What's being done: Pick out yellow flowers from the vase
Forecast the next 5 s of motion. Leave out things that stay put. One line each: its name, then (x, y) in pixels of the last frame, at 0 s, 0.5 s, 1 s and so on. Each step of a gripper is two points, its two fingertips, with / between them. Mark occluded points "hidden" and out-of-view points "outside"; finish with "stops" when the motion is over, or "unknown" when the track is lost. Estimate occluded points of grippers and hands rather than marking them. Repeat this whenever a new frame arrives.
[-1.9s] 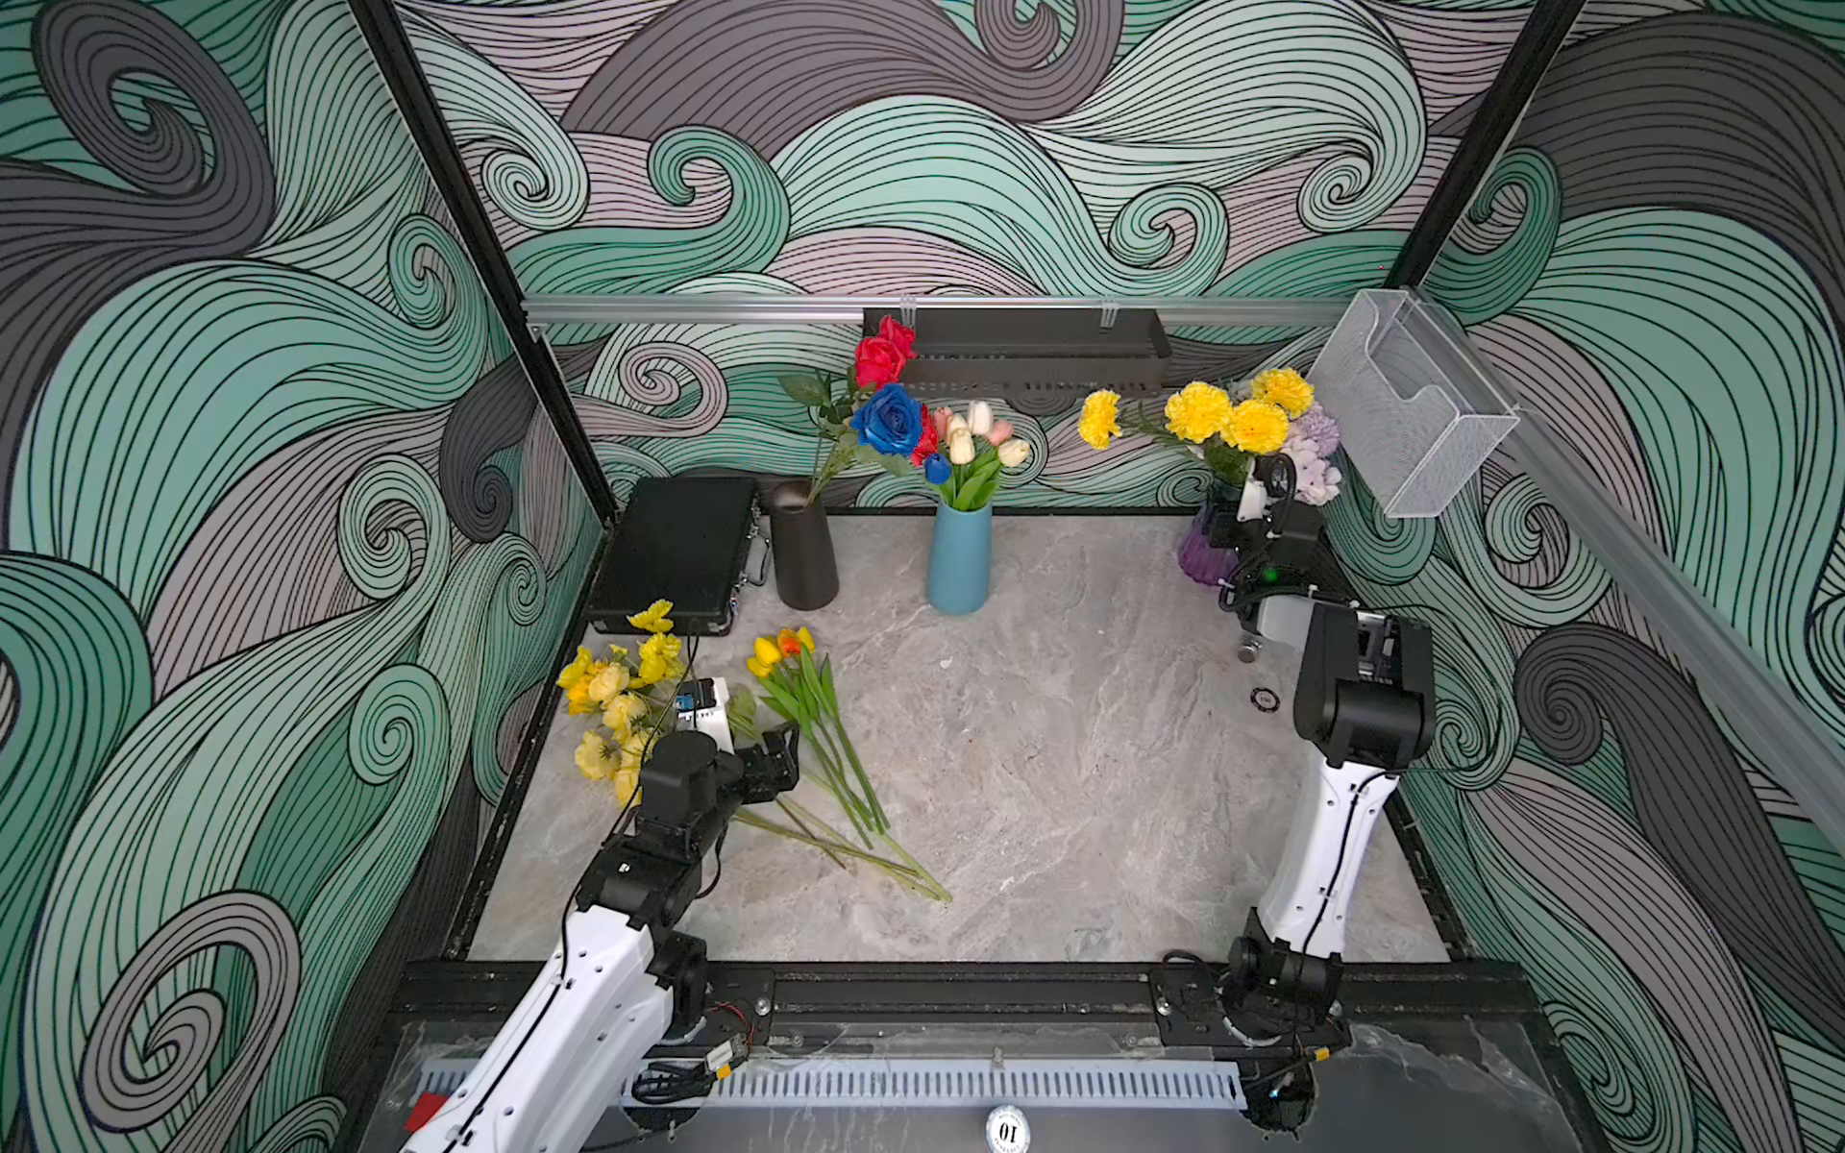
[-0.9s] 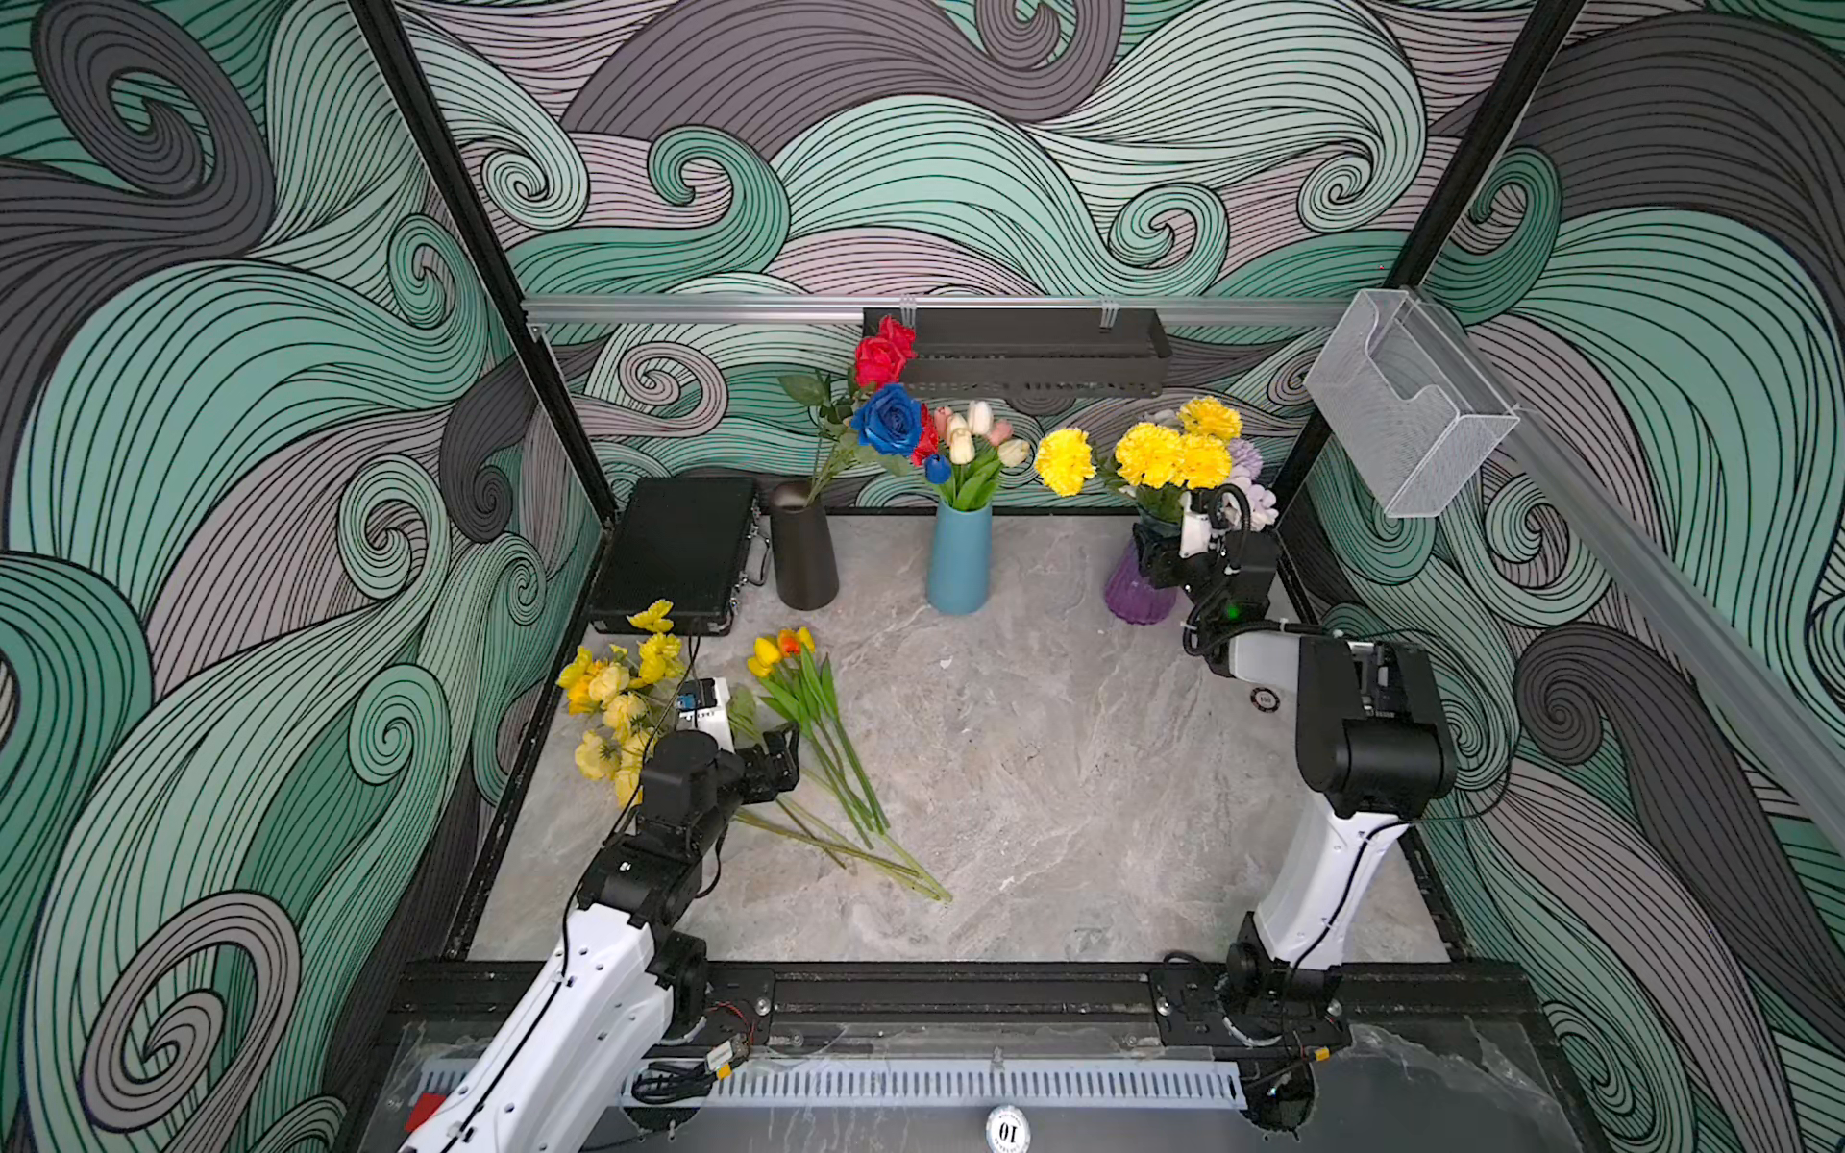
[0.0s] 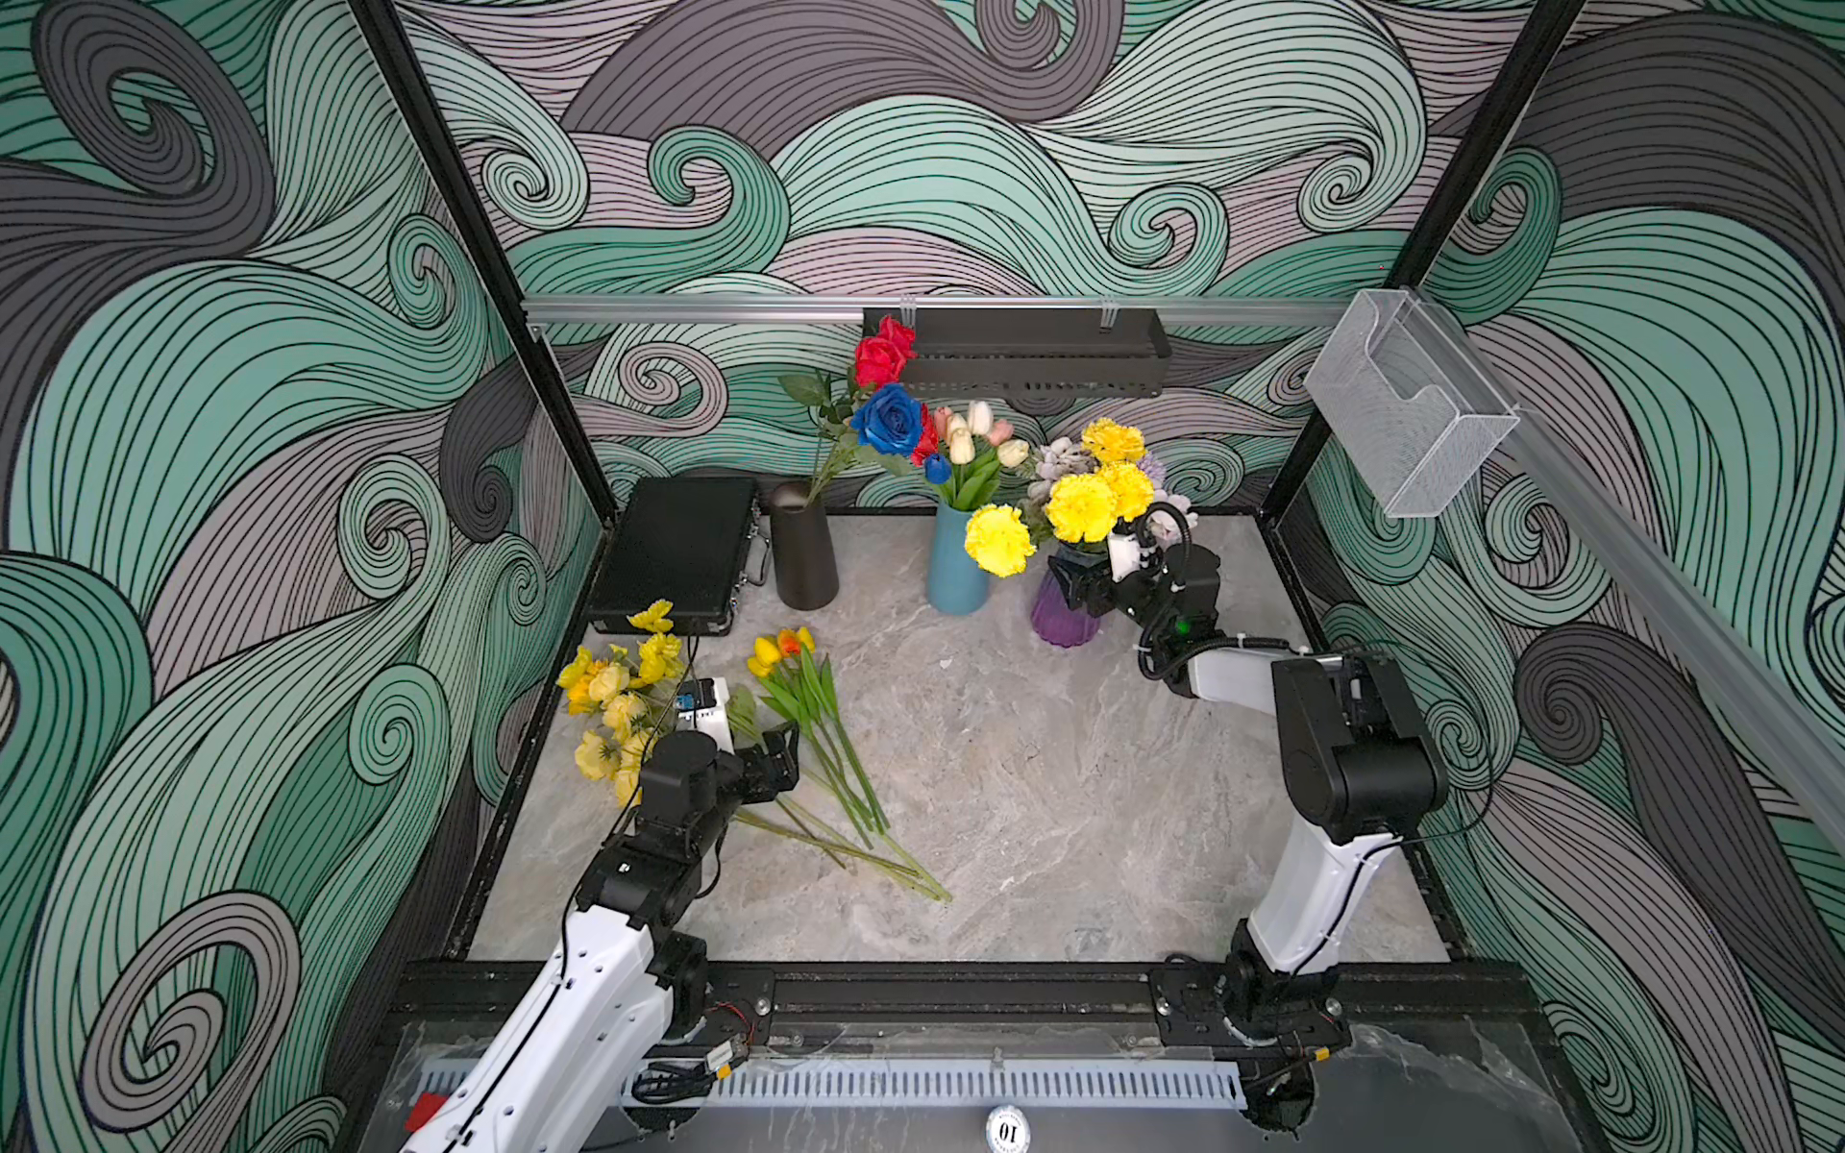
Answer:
robot's right gripper: (1052, 559)/(1096, 538) (1053, 567)/(1107, 543) (1058, 571)/(1112, 545) (1074, 592)/(1133, 572) (1081, 610)/(1125, 594) (1055, 579)/(1083, 561) (1048, 554)/(1070, 540) (1050, 546)/(1067, 535) (1055, 534)/(1071, 524) stops

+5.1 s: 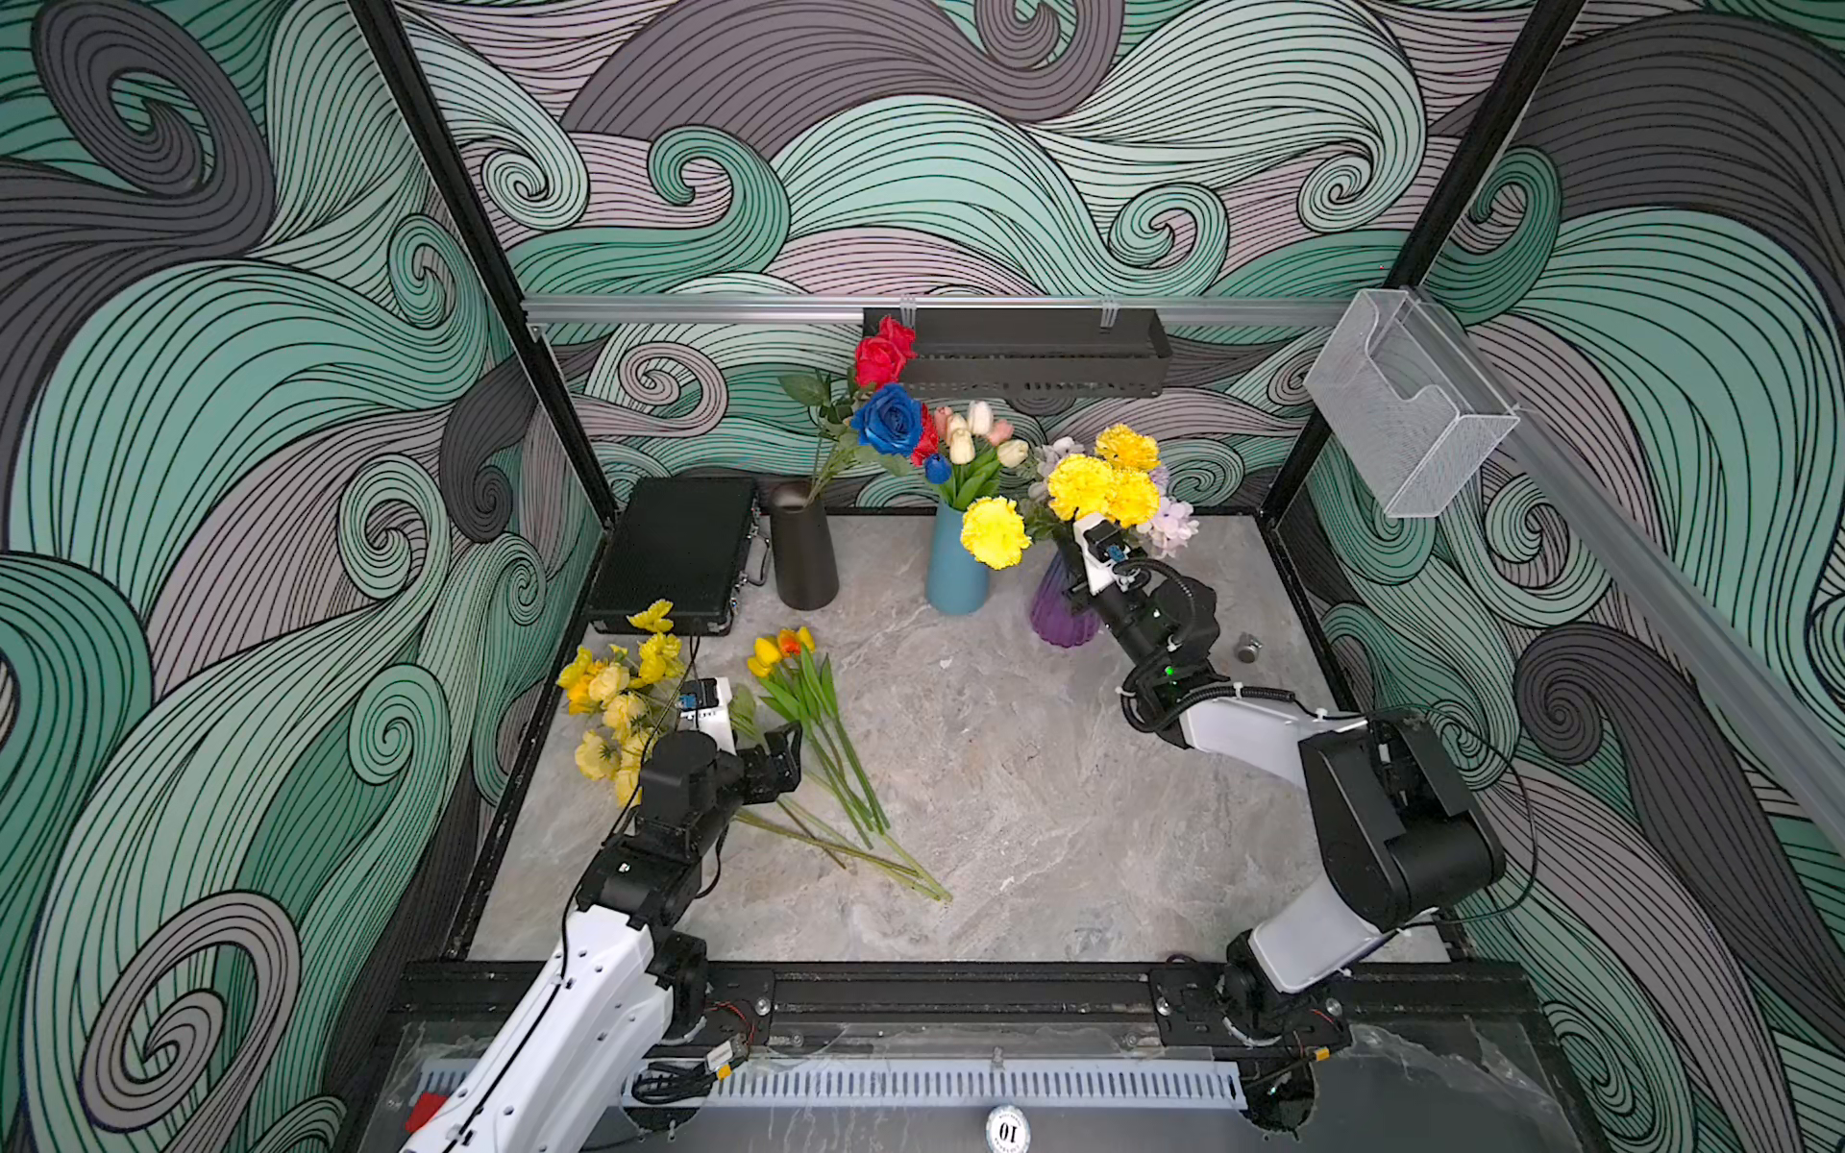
yellow carnation: (1023, 553) (1050, 537) (1072, 526) (1090, 518) (1112, 512) (1138, 510) (1156, 511) (1153, 515) (1150, 519) (1138, 524) (1097, 525)
robot's right gripper: (1053, 528)/(1065, 521) (1057, 511)/(1065, 506) (1058, 512)/(1062, 510) (1068, 508)/(1072, 505) (1072, 512)/(1075, 510) (1088, 521)/(1091, 519) (1090, 542)/(1093, 540) (1090, 557)/(1094, 556) (1119, 542)/(1124, 540) (1096, 561)/(1111, 555) (1059, 552)/(1081, 542)

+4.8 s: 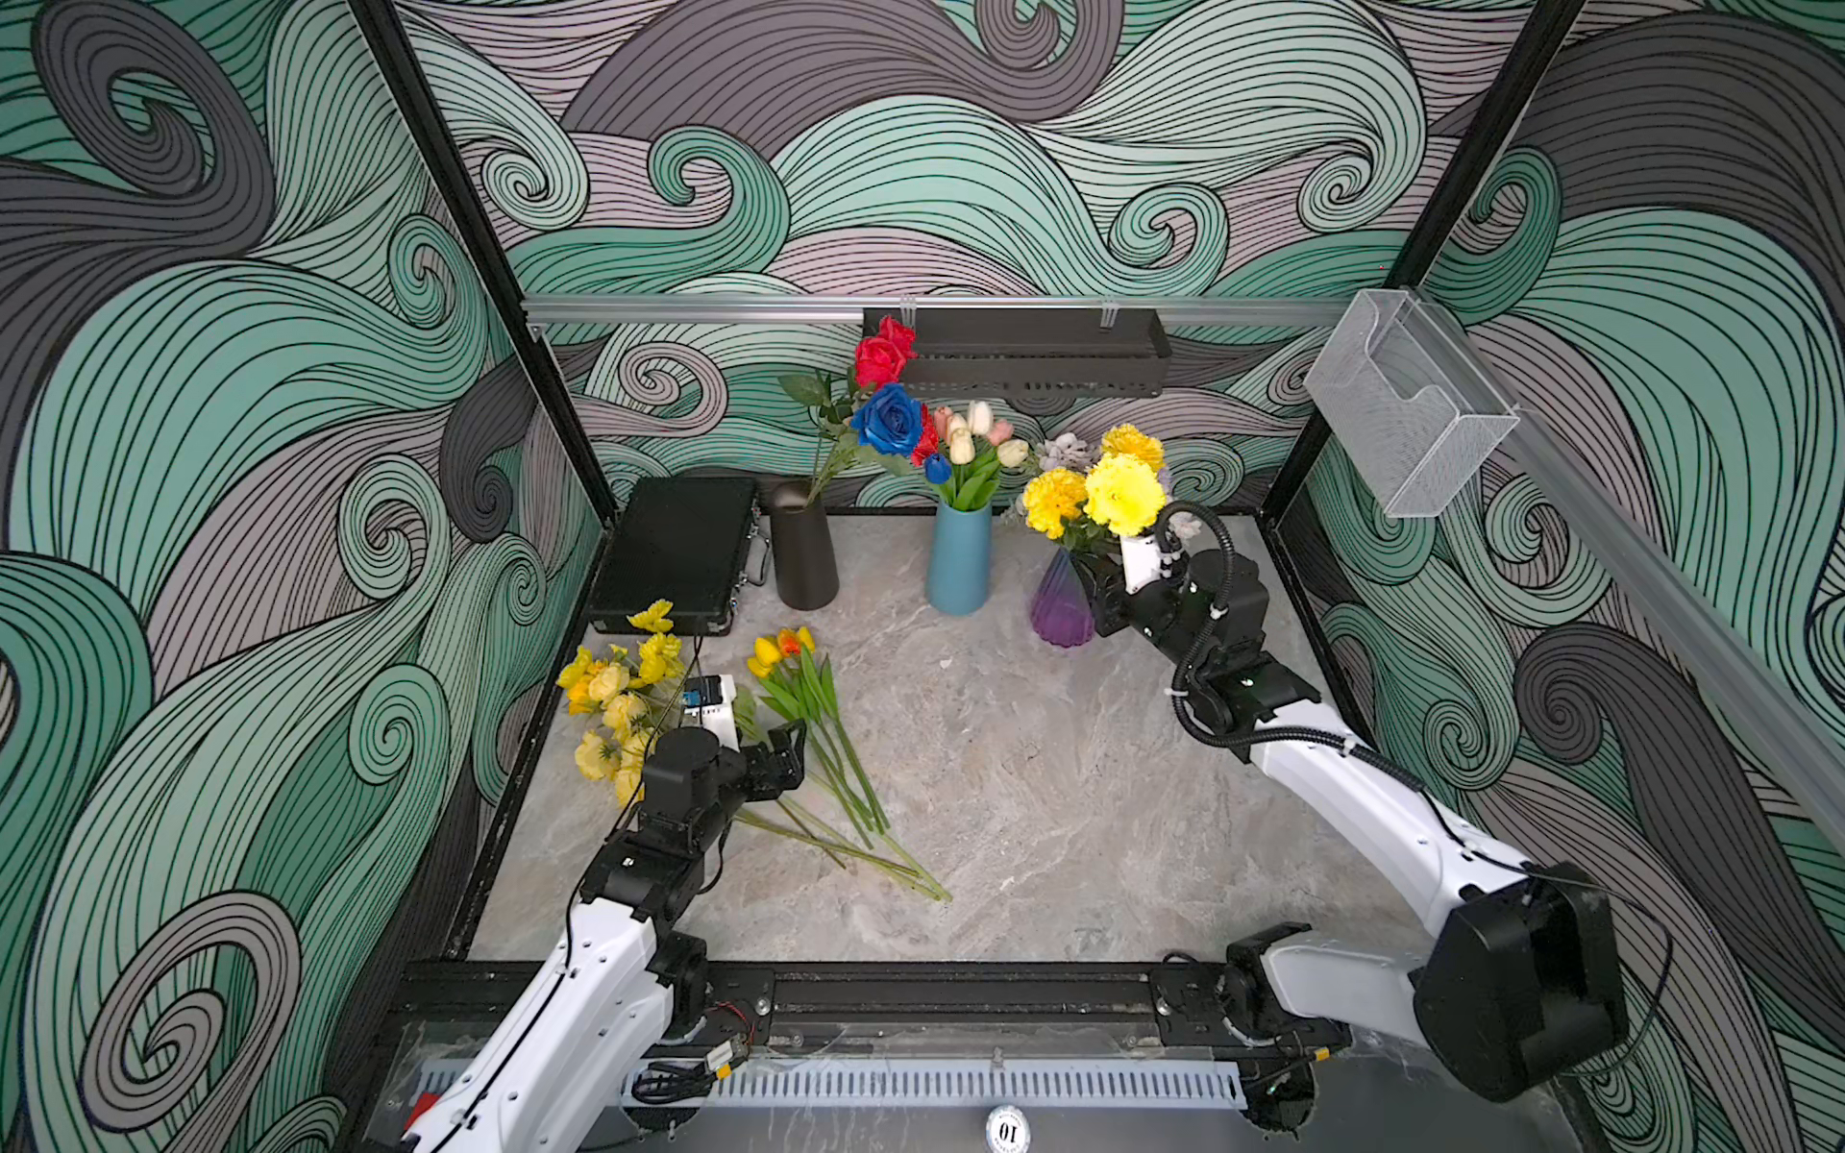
yellow carnation: (1110, 530) (1078, 516) (1081, 516) (1084, 514) (1087, 512) (1089, 510) (1085, 507) (1081, 503) (1078, 502) (1078, 502) (1097, 490)
robot's left gripper: (743, 732)/(803, 725) (756, 730)/(814, 727) (914, 591)/(957, 610) (1011, 518)/(1052, 562) (1049, 460)/(1092, 505) (1093, 456)/(1115, 481) stops
robot's right gripper: (1072, 554)/(1092, 546) (1047, 535)/(1069, 524) (1046, 532)/(1068, 521) (1047, 528)/(1070, 517) (1047, 526)/(1069, 514) (1046, 526)/(1067, 515) (1045, 550)/(1058, 541) (1043, 538)/(1053, 531) (1047, 533)/(1057, 526) stops

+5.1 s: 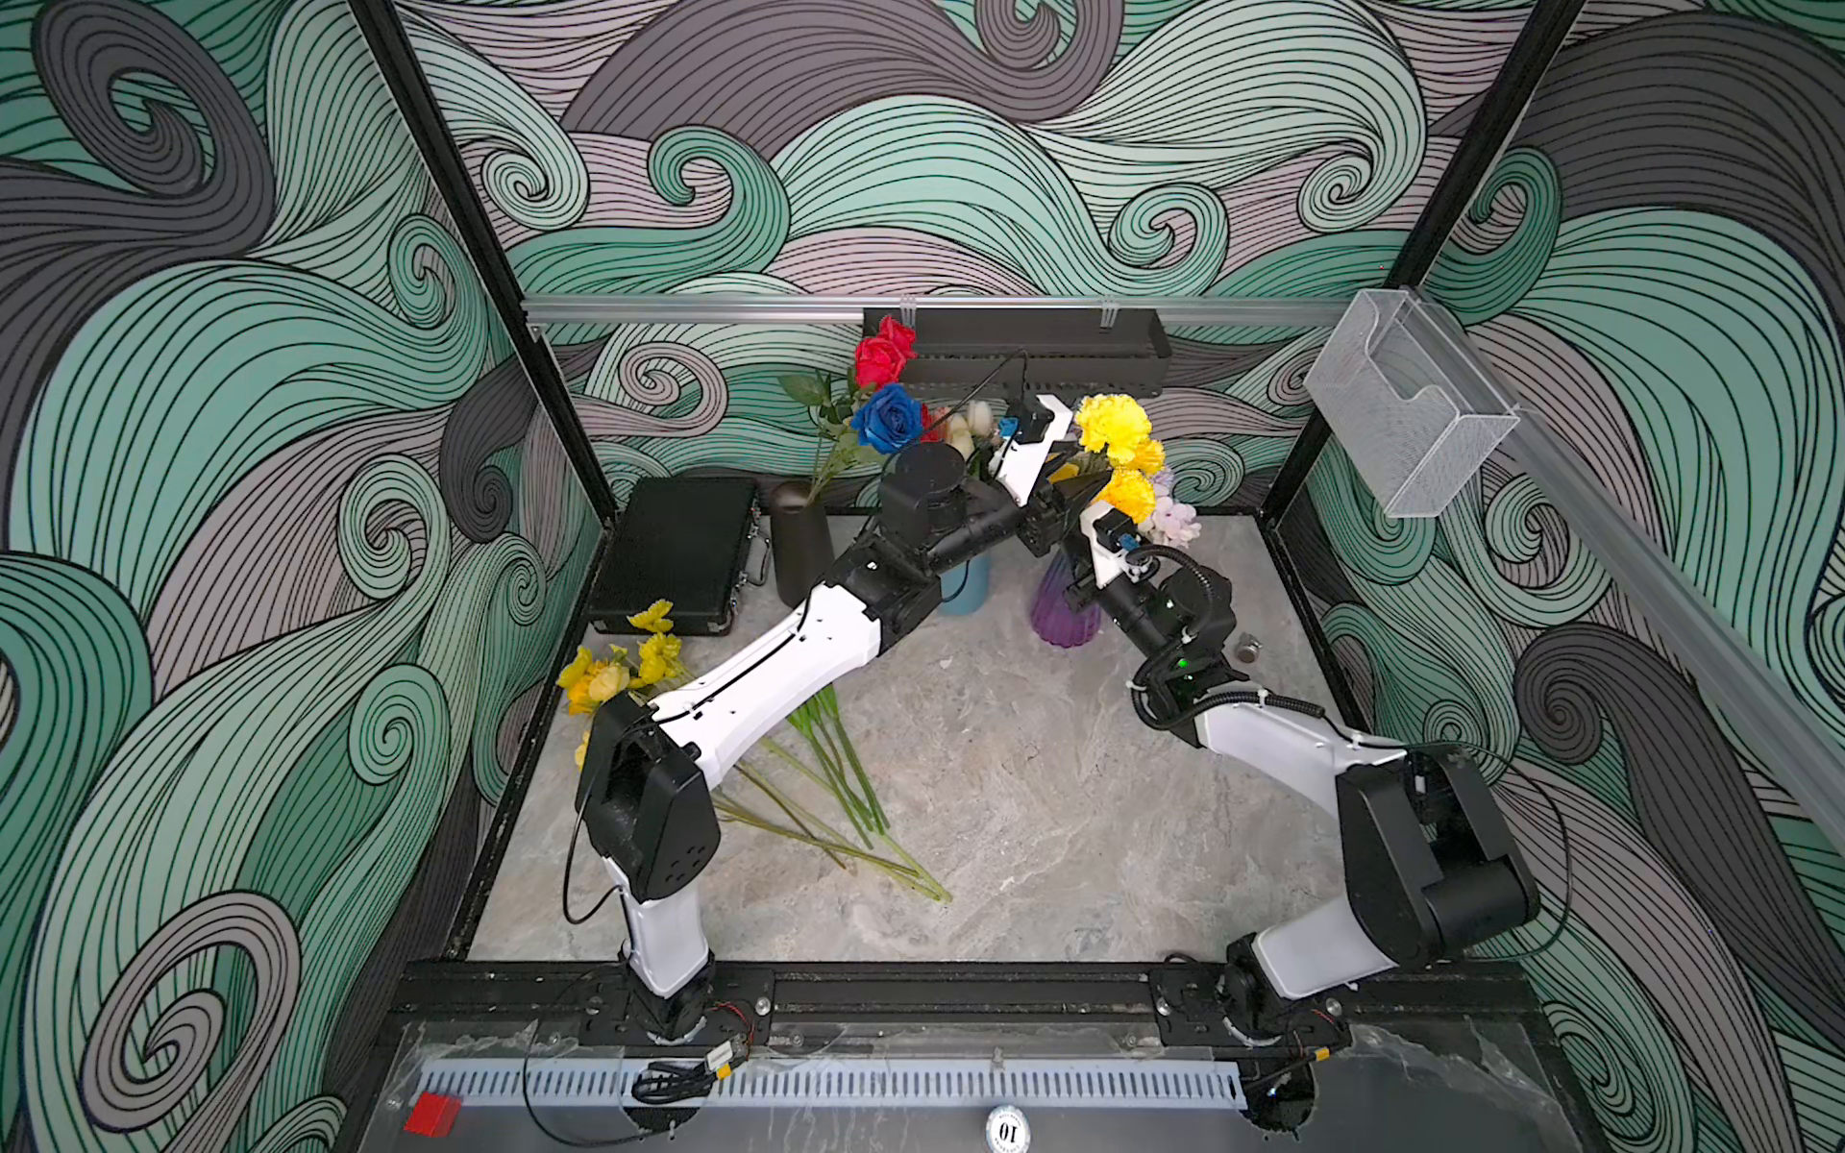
yellow carnation: (1101, 487) (1127, 480) (1138, 482) (1154, 479) (1180, 470) (1166, 499) (1084, 562) (981, 620) (947, 620) stops
robot's left gripper: (1080, 446)/(1109, 474) (1029, 447)/(1082, 484) (972, 467)/(1033, 493) (953, 500)/(1013, 524) (935, 526)/(995, 549) (923, 553)/(981, 575) (925, 598)/(977, 621) (931, 683)/(961, 704) (921, 713)/(940, 728) stops
robot's right gripper: (1053, 520)/(1055, 518) (1076, 516)/(1078, 515) (1102, 535)/(1104, 534) (1124, 534)/(1126, 533) (1135, 543)/(1137, 542) (1135, 559)/(1137, 558) (1059, 654)/(1061, 652) (962, 698)/(963, 696) (934, 689)/(935, 688) (922, 691)/(923, 689) (921, 697)/(922, 695)

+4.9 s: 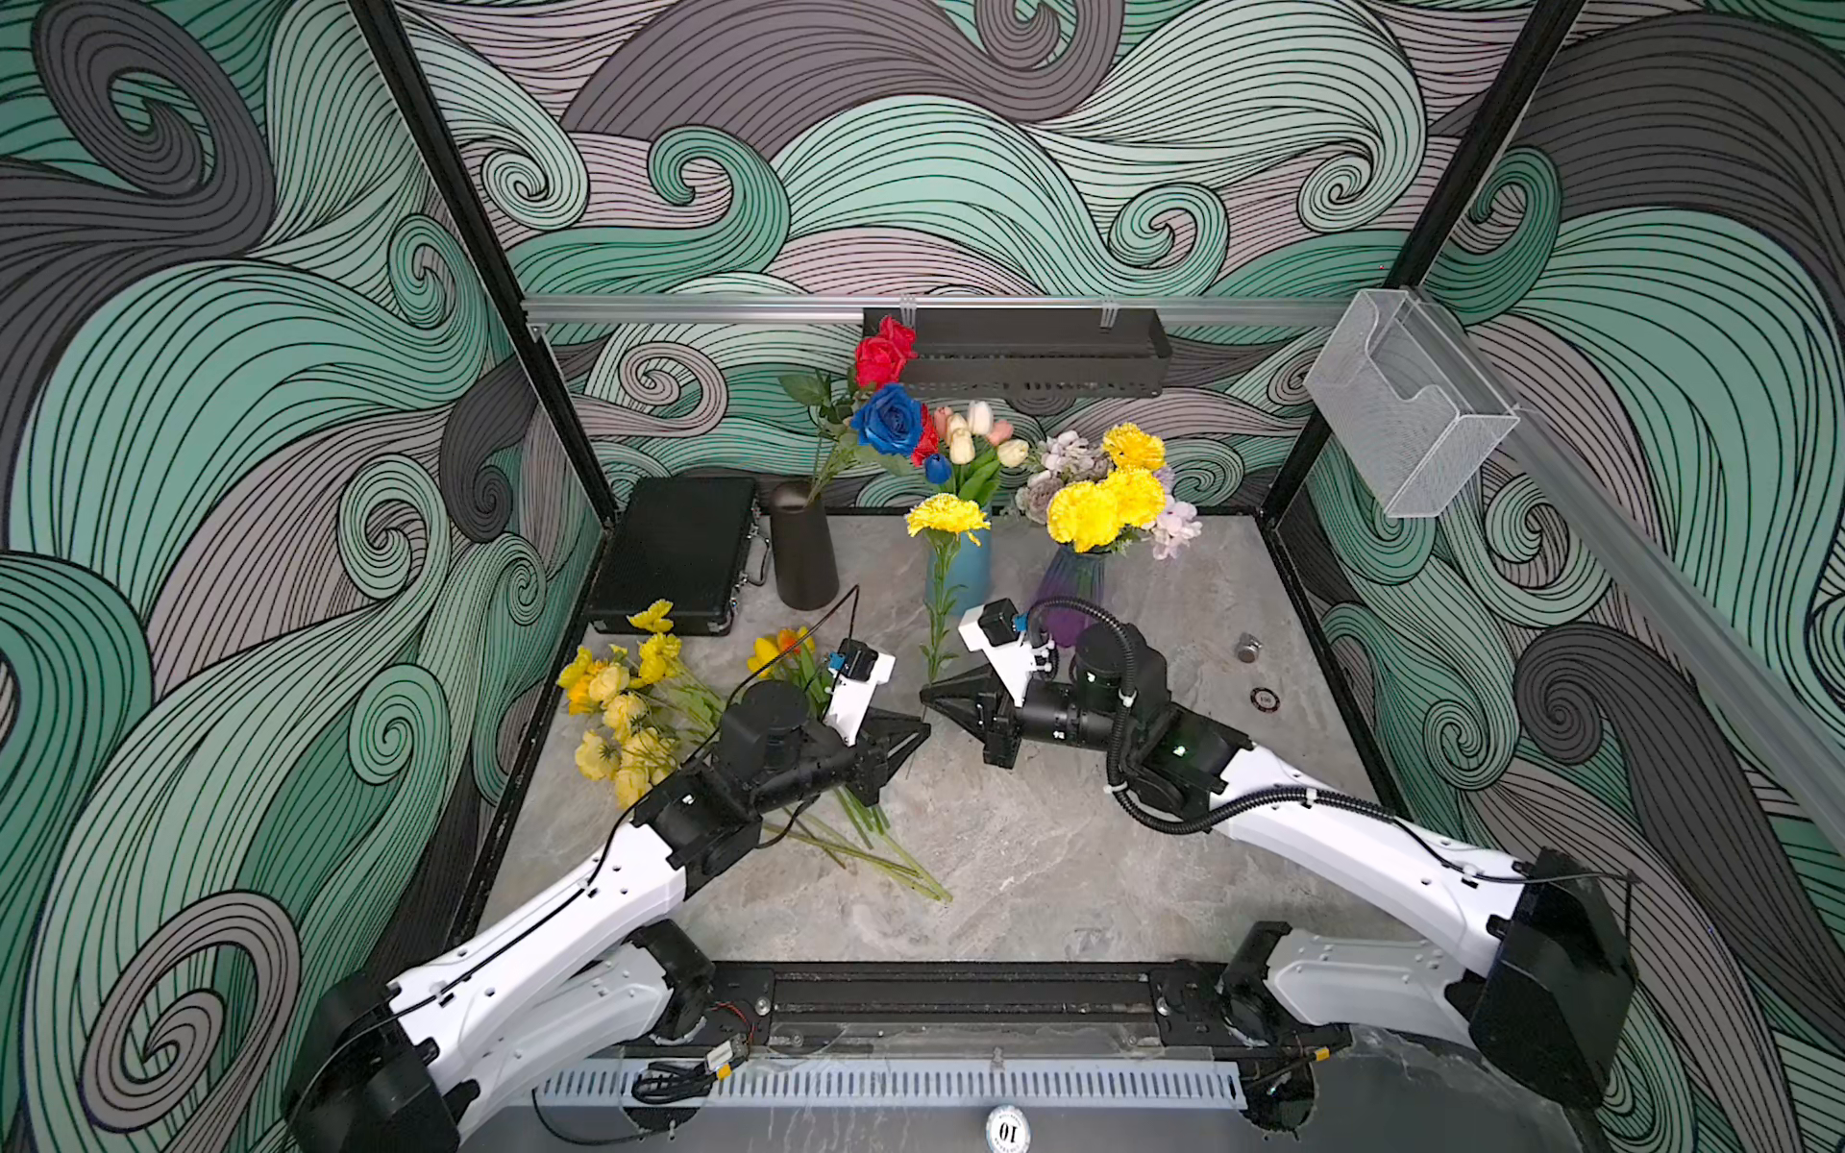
yellow carnation: (940, 608) (928, 620) (934, 620) (897, 649) (888, 706) (891, 718) stops
robot's left gripper: (920, 723)/(928, 730) (922, 724)/(931, 731) (928, 727)/(930, 728) (905, 761)/(907, 762) (912, 762)/(914, 761) (909, 758)/(923, 751) (874, 725)/(912, 716) (810, 712)/(866, 716) stops
robot's right gripper: (921, 697)/(922, 695) (915, 702)/(916, 700) (913, 705)/(916, 700) (970, 700)/(1004, 655) (1023, 676)/(1061, 649) (1044, 661)/(1087, 641) (1086, 639)/(1129, 625) (1061, 606)/(1104, 583) (1065, 550)/(1098, 534) (1059, 541)/(1088, 528) (1059, 521)/(1084, 511)

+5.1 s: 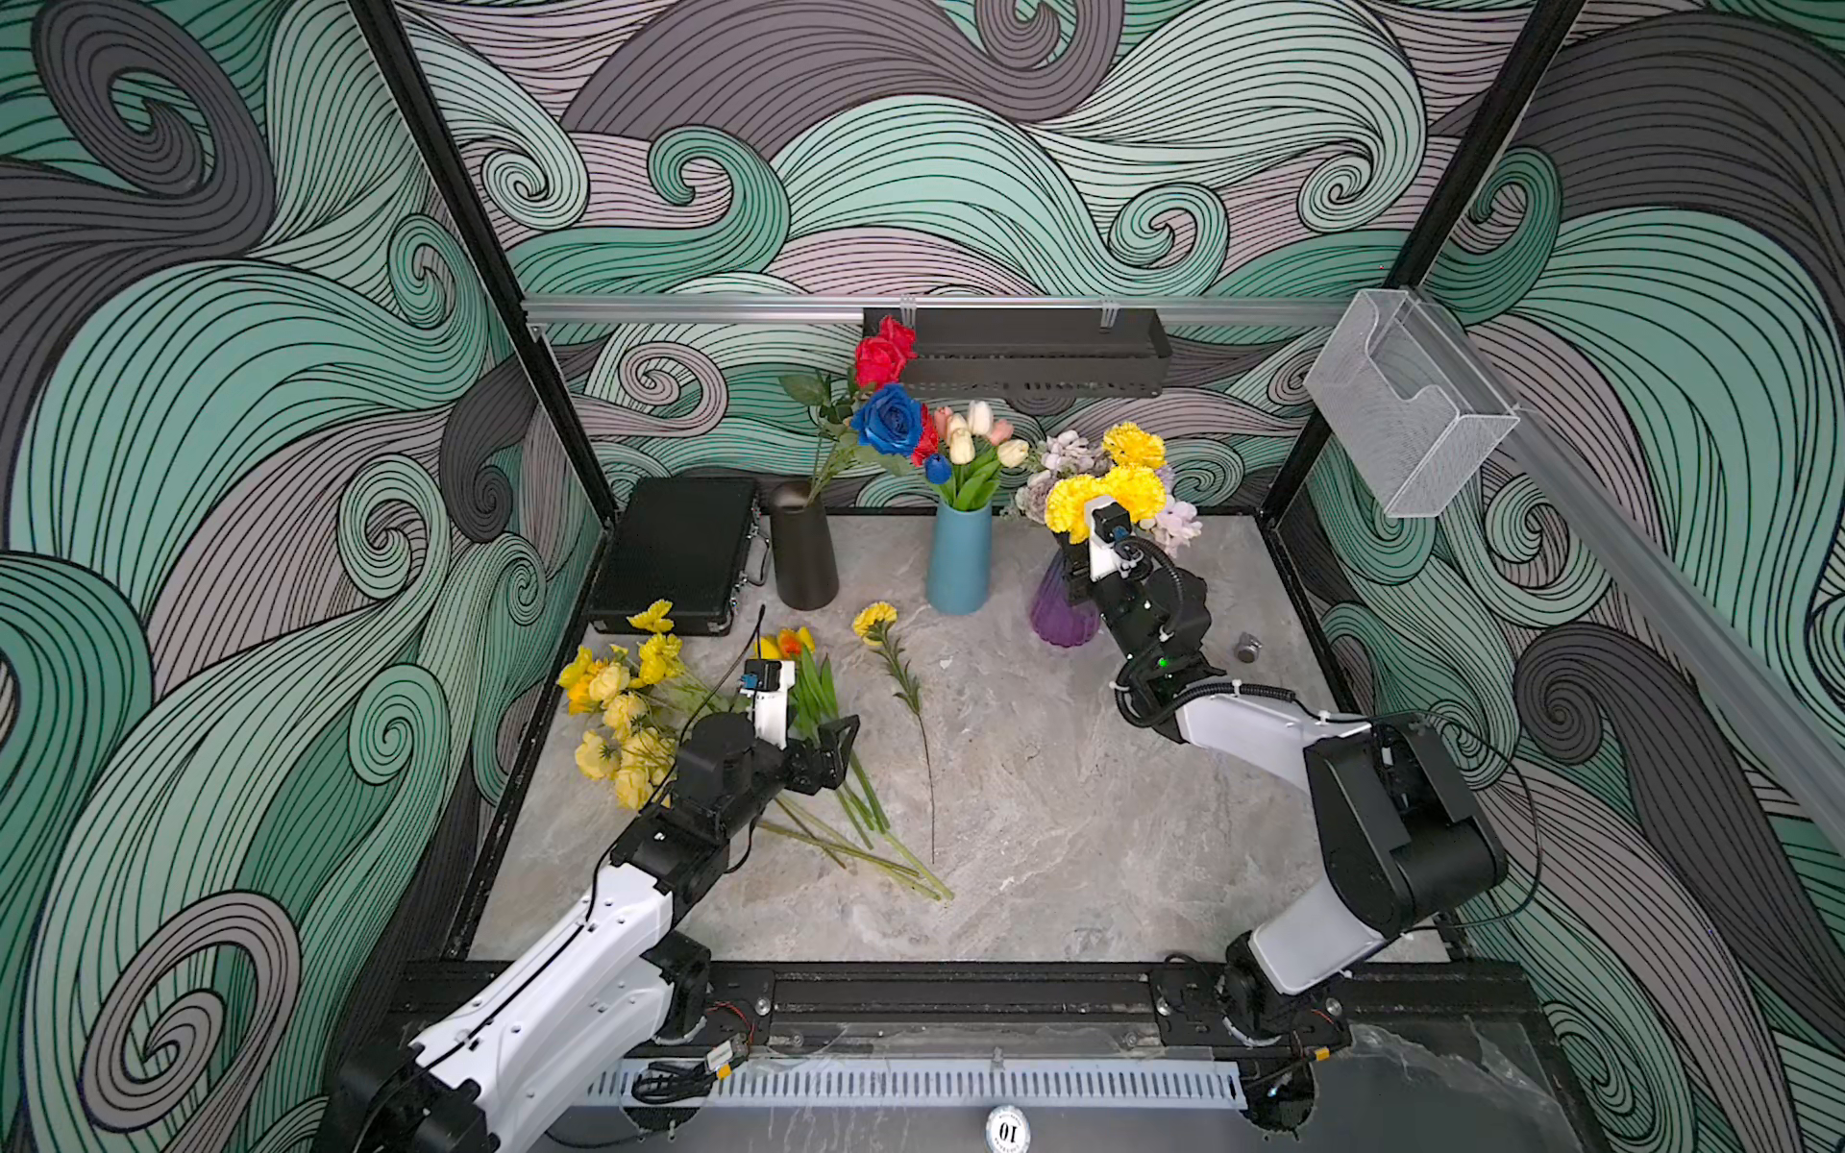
yellow carnation: (1078, 536) (1090, 525) (1105, 513) (1113, 503) (1103, 502) (1100, 502) (1099, 501) (1101, 499) (1098, 496) (1083, 460) (1055, 438)
robot's left gripper: (798, 710)/(856, 721) (802, 710)/(859, 722) (860, 664)/(909, 681) (998, 547)/(1031, 576) (1057, 515)/(1078, 540) (1076, 524)/(1087, 538) (1088, 520)/(1096, 531) (1085, 529)/(1091, 536) (1088, 524)/(1090, 527) (1085, 504)/(1087, 506) (1079, 496)/(1081, 498)
robot's right gripper: (1059, 520)/(1083, 511) (1077, 501)/(1092, 495) (1089, 485)/(1103, 480) (1101, 469)/(1114, 465) (1087, 476)/(1098, 472) (1086, 477)/(1096, 473) (1085, 477)/(1096, 472) (1086, 475)/(1097, 470) (1086, 473)/(1099, 467) (1118, 500)/(1178, 473) (1135, 605)/(1190, 579)

